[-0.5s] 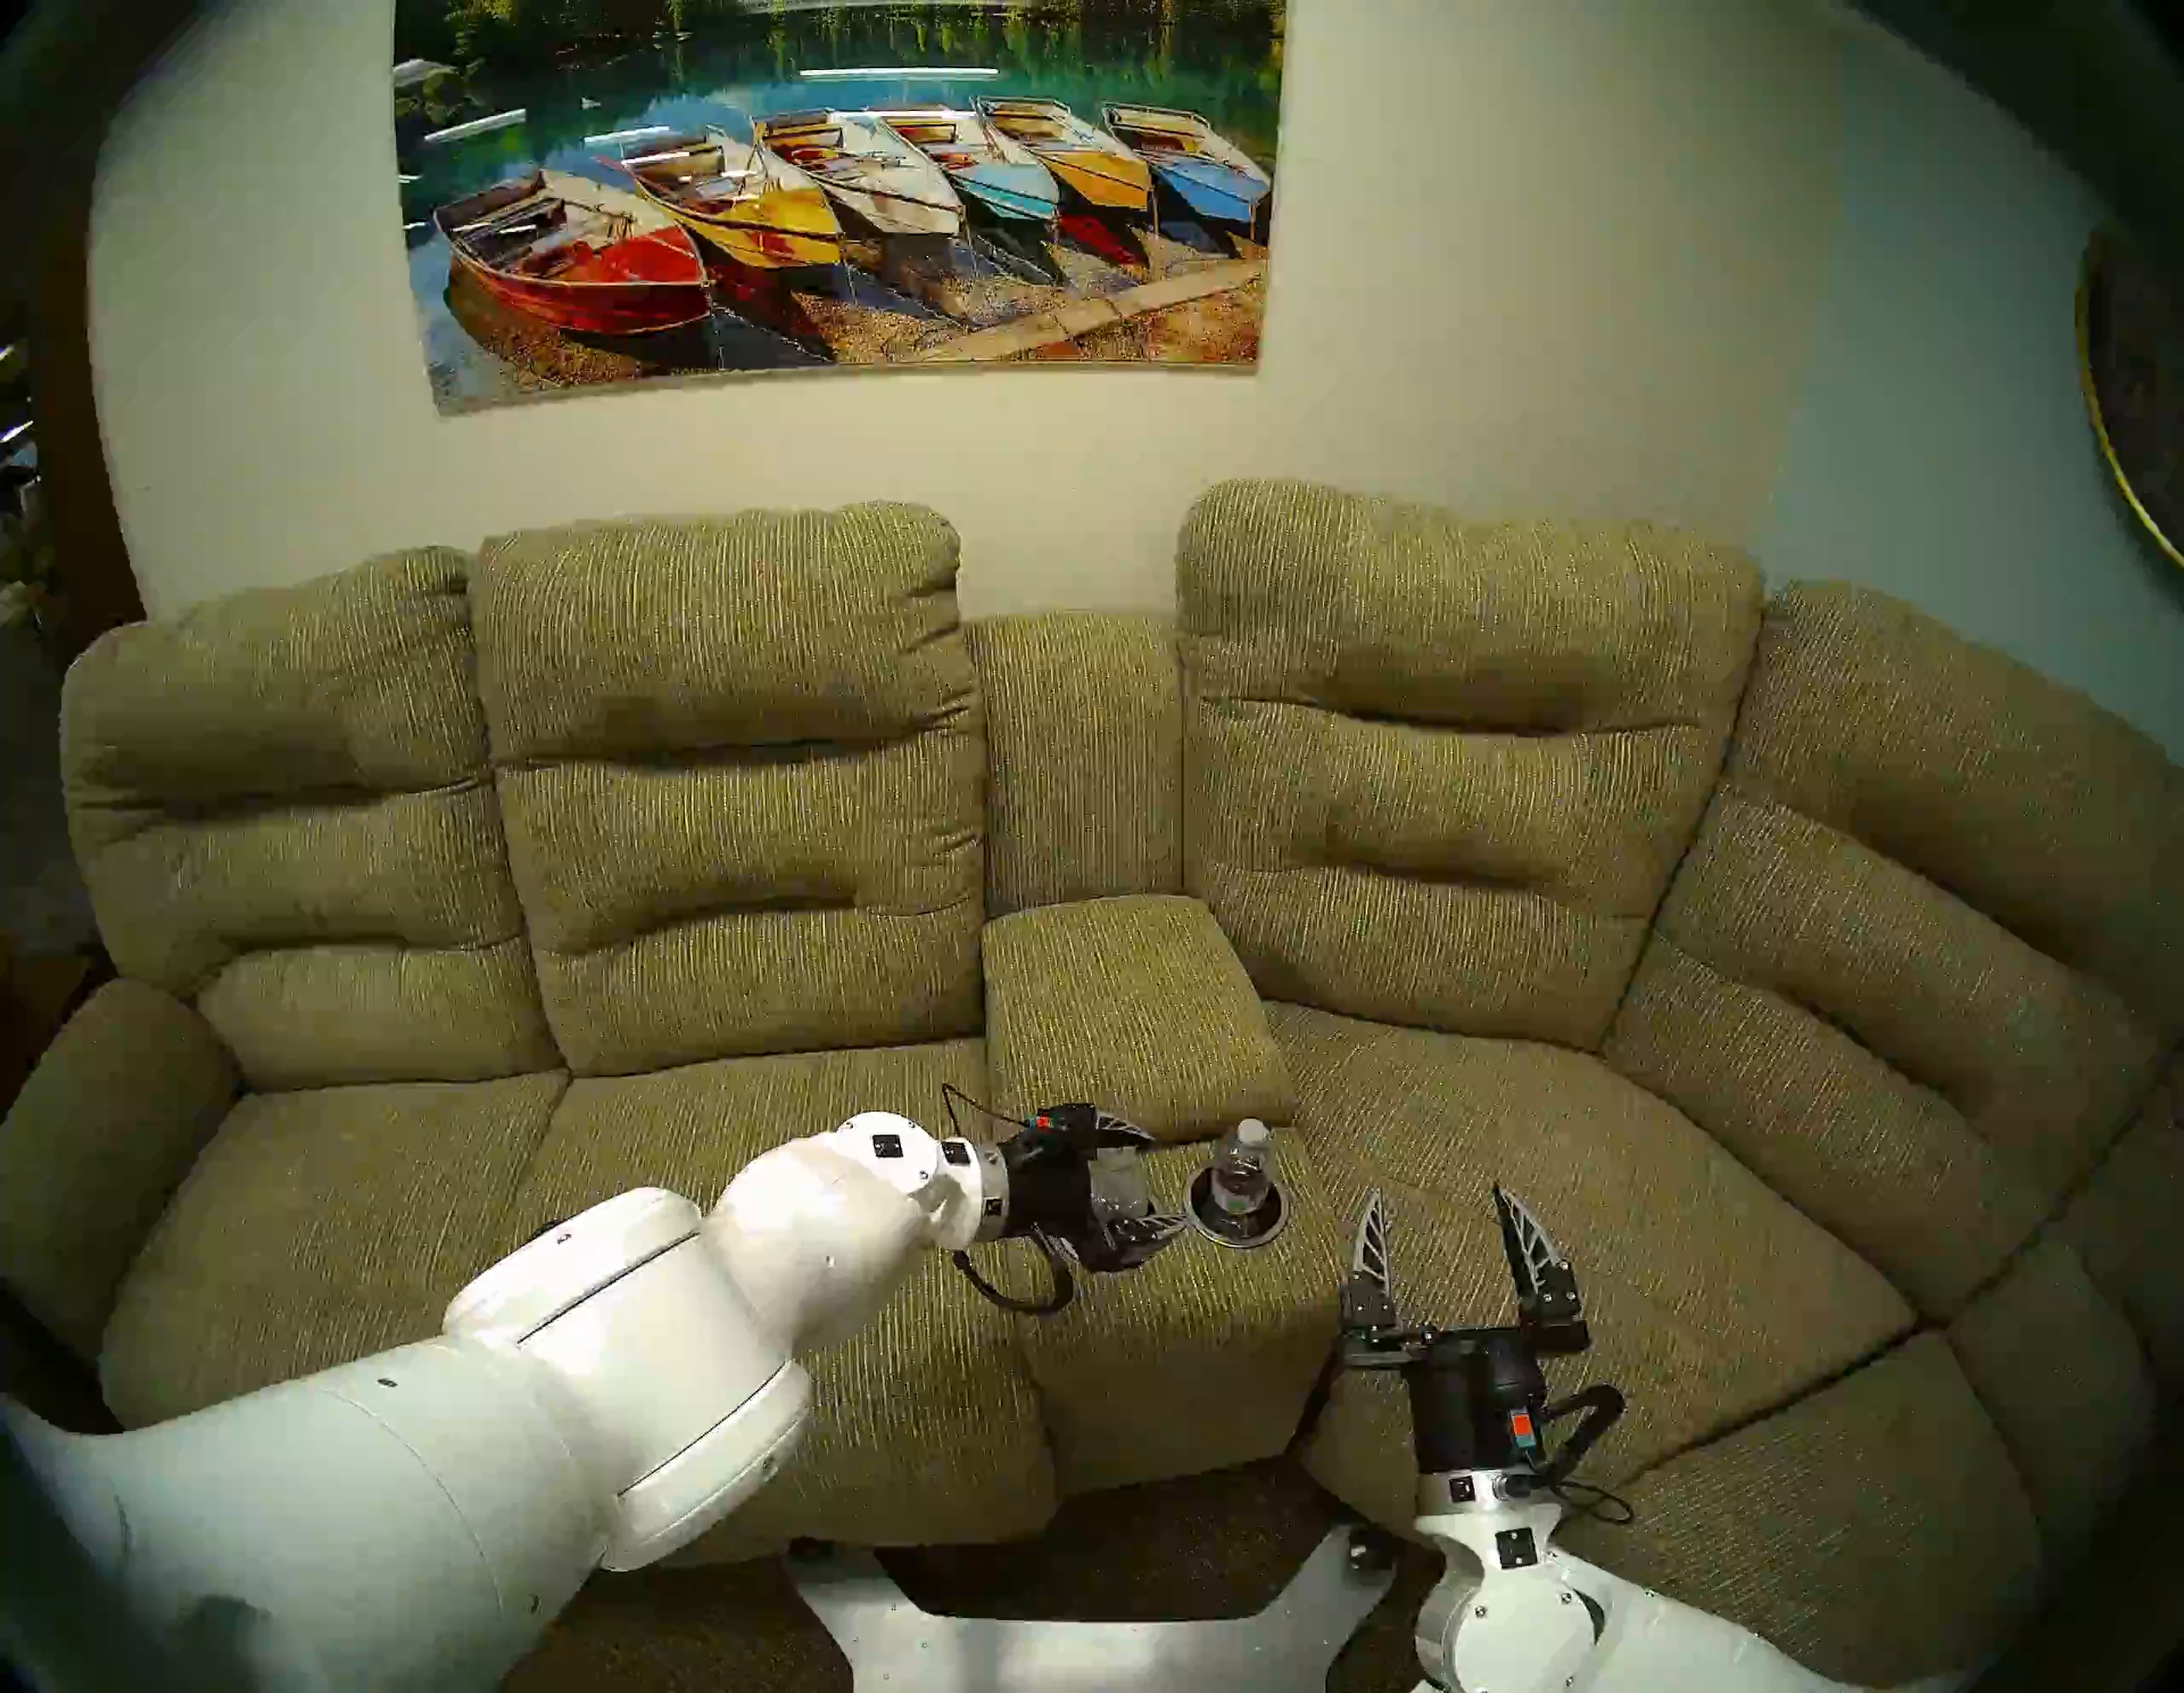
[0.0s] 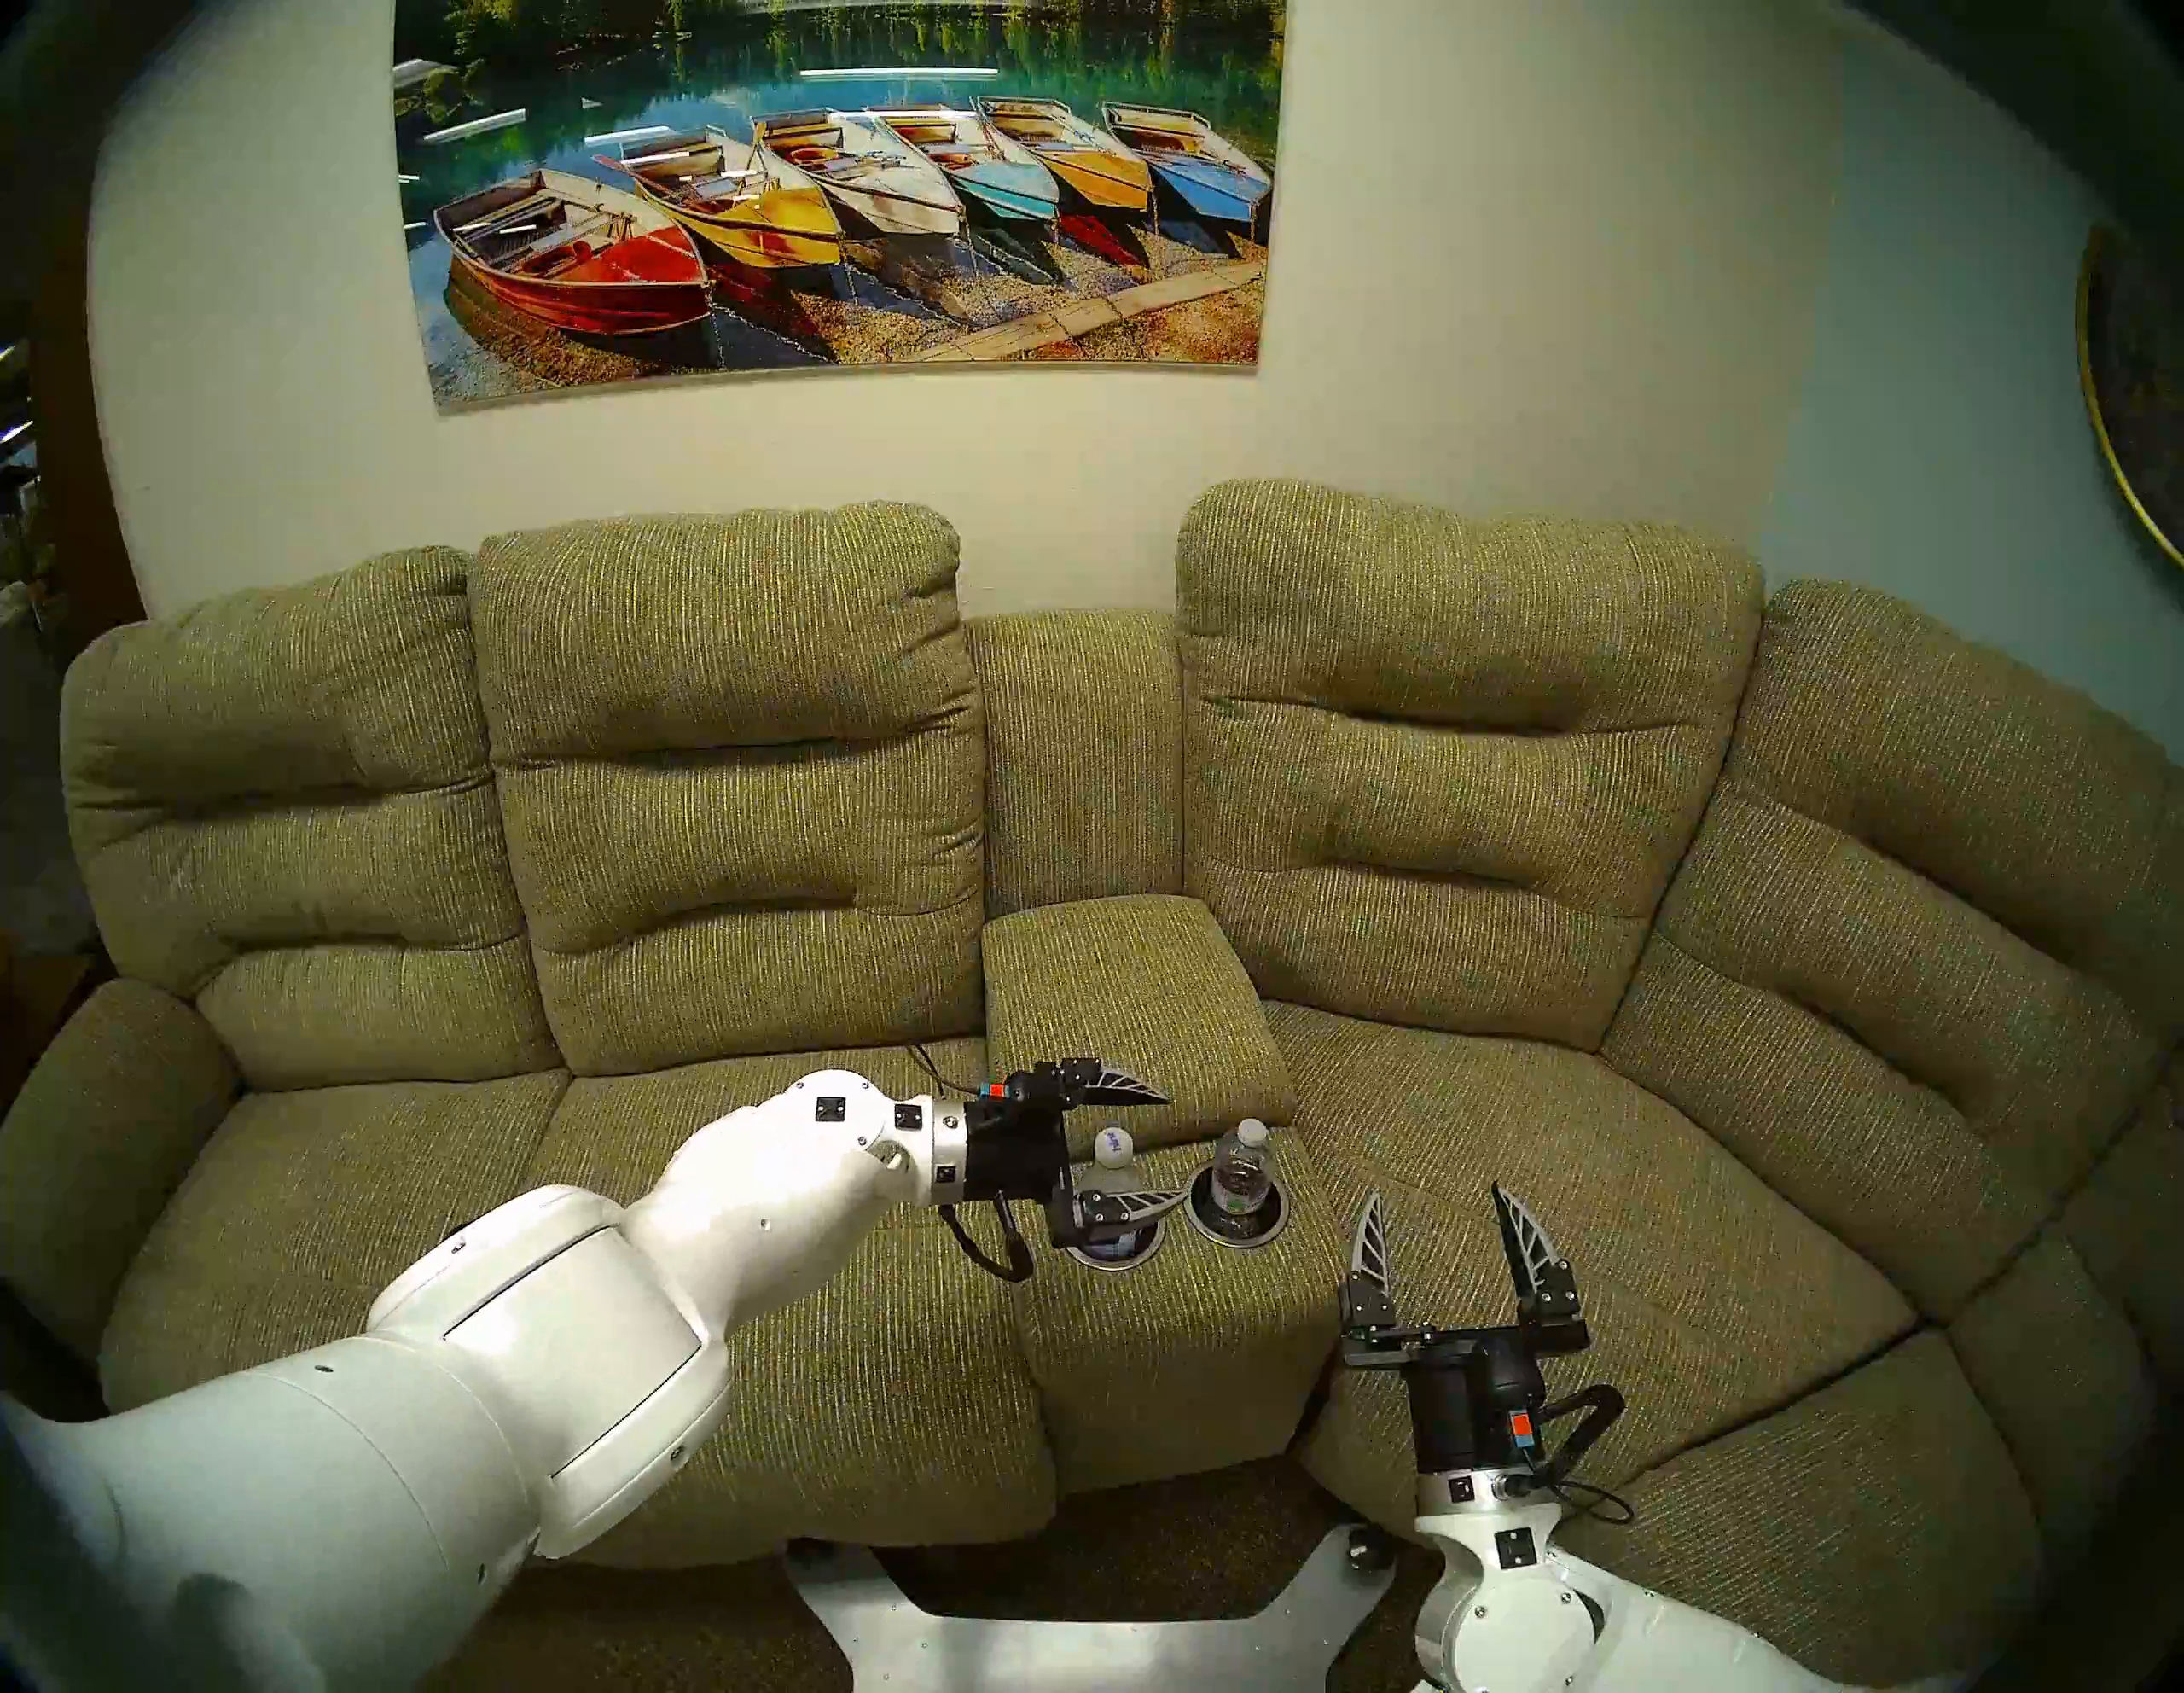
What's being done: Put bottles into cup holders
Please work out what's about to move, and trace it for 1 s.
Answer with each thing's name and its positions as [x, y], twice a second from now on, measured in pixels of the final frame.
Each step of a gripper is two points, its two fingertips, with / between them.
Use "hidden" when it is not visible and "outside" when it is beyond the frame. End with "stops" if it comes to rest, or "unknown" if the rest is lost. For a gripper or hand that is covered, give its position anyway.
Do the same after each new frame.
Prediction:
robot's left gripper: [1169, 1110]/[1190, 1197] [1165, 1182]/[1190, 1271] [1178, 1190]/[1204, 1285]

